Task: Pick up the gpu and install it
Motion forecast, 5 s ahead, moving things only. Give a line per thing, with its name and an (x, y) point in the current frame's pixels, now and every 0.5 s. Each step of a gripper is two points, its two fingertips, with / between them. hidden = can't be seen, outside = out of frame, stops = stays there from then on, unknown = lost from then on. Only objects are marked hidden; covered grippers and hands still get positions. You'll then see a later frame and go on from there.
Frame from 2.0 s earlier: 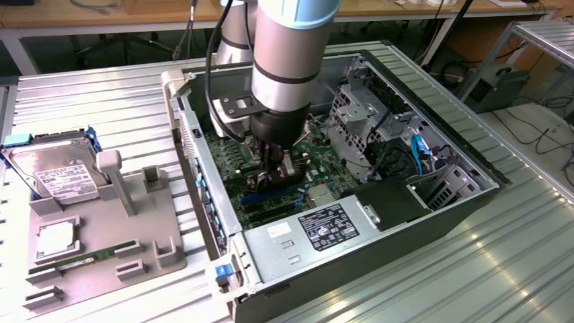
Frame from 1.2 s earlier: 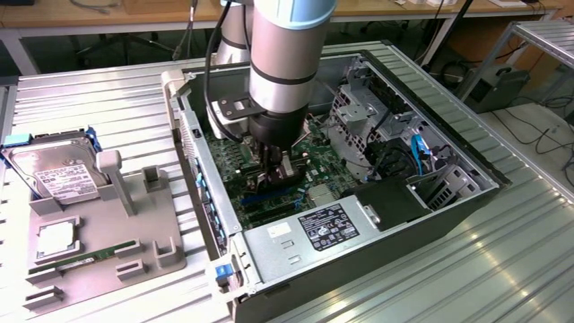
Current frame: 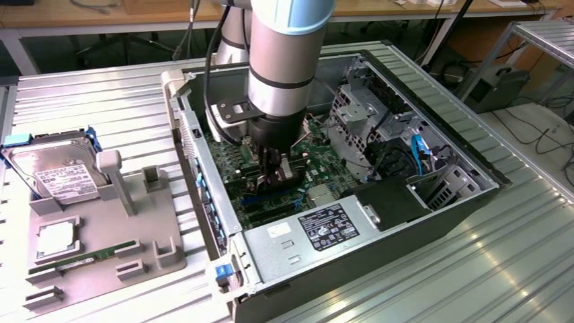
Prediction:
gripper: (264, 180)/(268, 187) (264, 180)/(268, 187) (264, 178)/(269, 189) (263, 176)/(269, 190) (263, 172)/(270, 186) (264, 164)/(271, 179) (265, 163)/(272, 177) (265, 163)/(272, 177) (267, 168)/(269, 173) stops

